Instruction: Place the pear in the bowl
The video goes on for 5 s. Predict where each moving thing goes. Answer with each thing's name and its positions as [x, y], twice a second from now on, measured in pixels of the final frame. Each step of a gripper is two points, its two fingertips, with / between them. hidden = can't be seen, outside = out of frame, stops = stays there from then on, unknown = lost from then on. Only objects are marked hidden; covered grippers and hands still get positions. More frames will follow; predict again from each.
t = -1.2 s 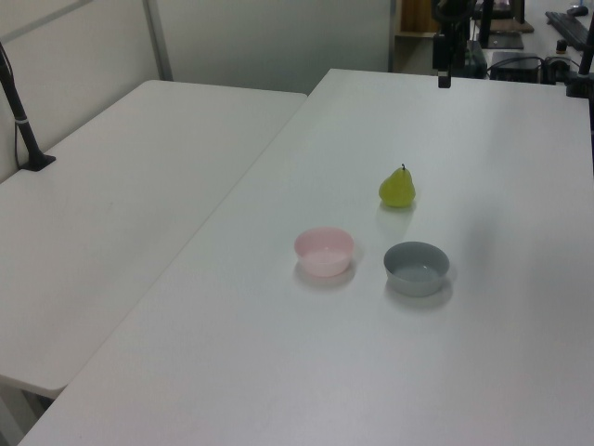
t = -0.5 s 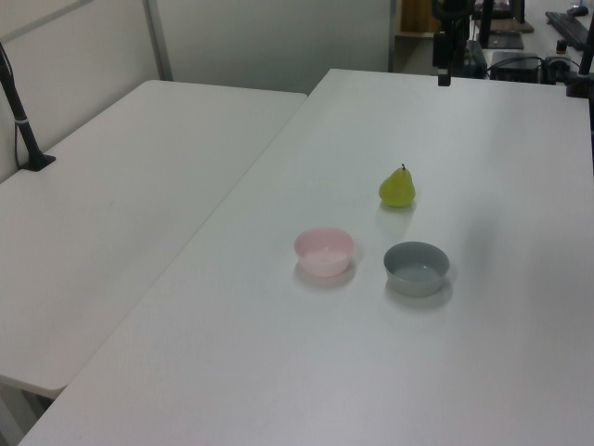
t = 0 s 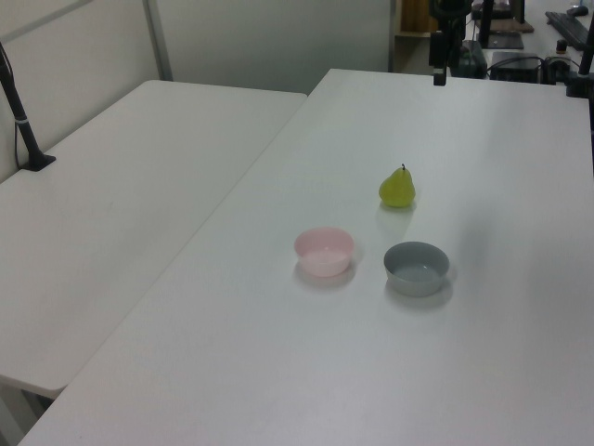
green pear: [397, 190] [397, 190] [397, 190] [397, 190] [397, 190] [398, 188] [402, 162] [410, 127] [383, 148] [337, 178] [327, 215]
gripper: [453, 68]/[440, 85] [422, 80]/[409, 98] [409, 98]/[397, 117] [398, 156]/[391, 179] [404, 171]/[401, 195] [403, 182]/[402, 204] [403, 164]/[401, 183] [424, 118]/[421, 134] [387, 147]/[383, 162] [344, 178]/[334, 194] [336, 220]/[325, 239]

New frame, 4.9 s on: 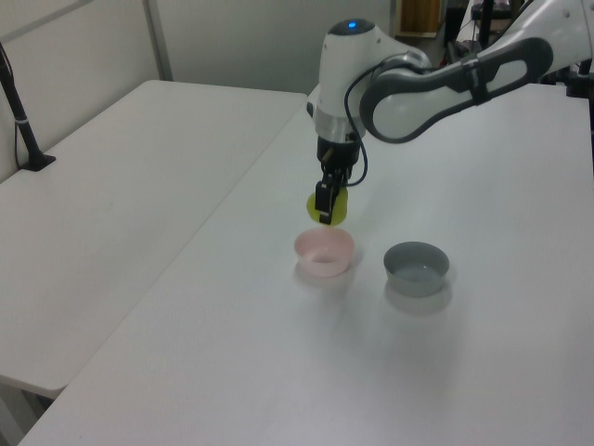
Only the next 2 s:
green pear: [328, 204] [325, 241] [318, 246] stops
gripper: [337, 204]/[326, 223] [335, 238]/[324, 260] [329, 210]/[313, 235] [371, 135]/[352, 156] [417, 101]/[402, 122]

